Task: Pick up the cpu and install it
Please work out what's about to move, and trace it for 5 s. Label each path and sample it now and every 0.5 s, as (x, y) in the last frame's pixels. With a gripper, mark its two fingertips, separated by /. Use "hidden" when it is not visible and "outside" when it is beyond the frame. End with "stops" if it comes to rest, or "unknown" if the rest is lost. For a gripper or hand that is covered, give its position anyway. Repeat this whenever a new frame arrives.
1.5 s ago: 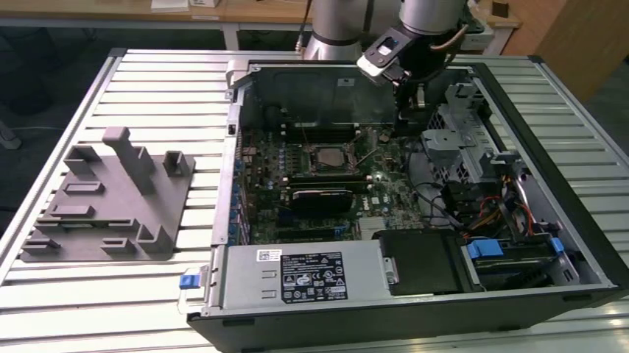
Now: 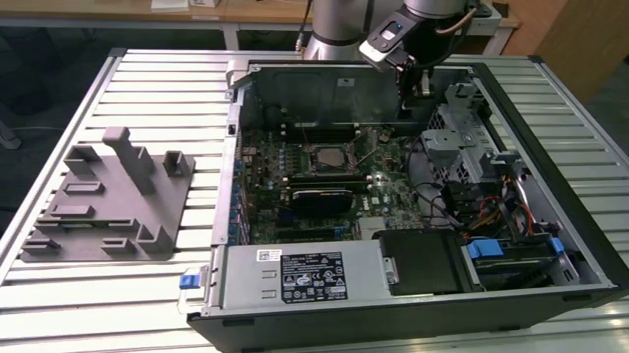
gripper: (402, 117)/(402, 117) (402, 118)/(402, 118) (401, 119)/(401, 119) (399, 125)/(399, 125) (399, 126)/(399, 126) stops

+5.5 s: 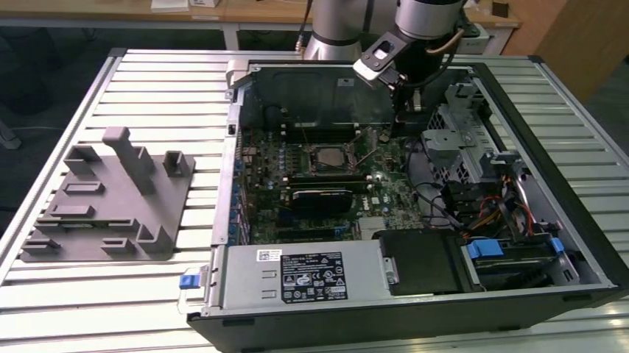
gripper: (396, 129)/(396, 129) (396, 130)/(396, 130) (396, 131)/(396, 130) (395, 132)/(395, 132) (393, 134)/(393, 134) (391, 135)/(391, 134) (390, 135)/(390, 135) (388, 135)/(388, 135) (388, 136)/(388, 136) (387, 138)/(387, 138) (377, 139)/(377, 139)

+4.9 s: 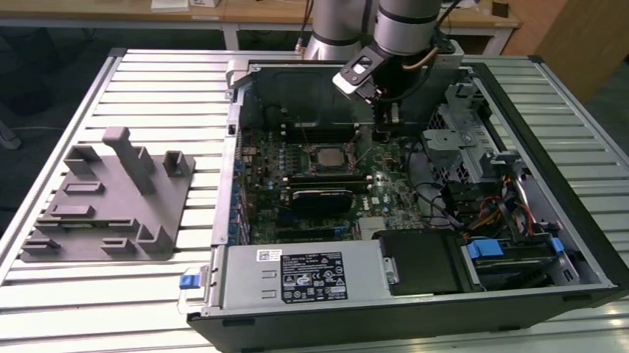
metal CPU socket lever: (364, 155) (361, 154) (358, 153) (356, 153) (353, 152) (351, 152) (349, 153) stops
gripper: (378, 139)/(378, 139) (373, 139)/(373, 139) (368, 139)/(368, 139) (363, 139)/(363, 139) (358, 139)/(358, 139) (353, 139)/(353, 139) (348, 140)/(348, 139) (344, 140)/(344, 139) stops

